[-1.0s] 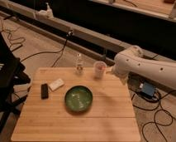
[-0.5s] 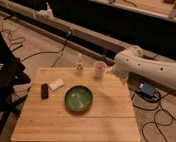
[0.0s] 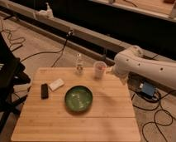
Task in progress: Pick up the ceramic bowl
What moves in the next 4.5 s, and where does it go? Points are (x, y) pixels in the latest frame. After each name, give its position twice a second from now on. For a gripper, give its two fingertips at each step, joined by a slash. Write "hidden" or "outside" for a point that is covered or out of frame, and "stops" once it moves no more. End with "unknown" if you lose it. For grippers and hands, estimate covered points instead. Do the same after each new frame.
green ceramic bowl: (79, 99) (79, 99) (79, 99) (79, 99) (79, 99) (79, 99) (79, 99) (79, 98) (82, 92) (84, 84)
robot's right gripper: (109, 74)/(125, 84) (109, 74)/(125, 84) (109, 74)/(125, 84) (109, 74)/(125, 84) (101, 79)/(116, 89) (91, 87)/(106, 95) (84, 94)/(100, 101) (88, 100)/(99, 104) (94, 97)/(95, 98) (97, 85)/(98, 86)

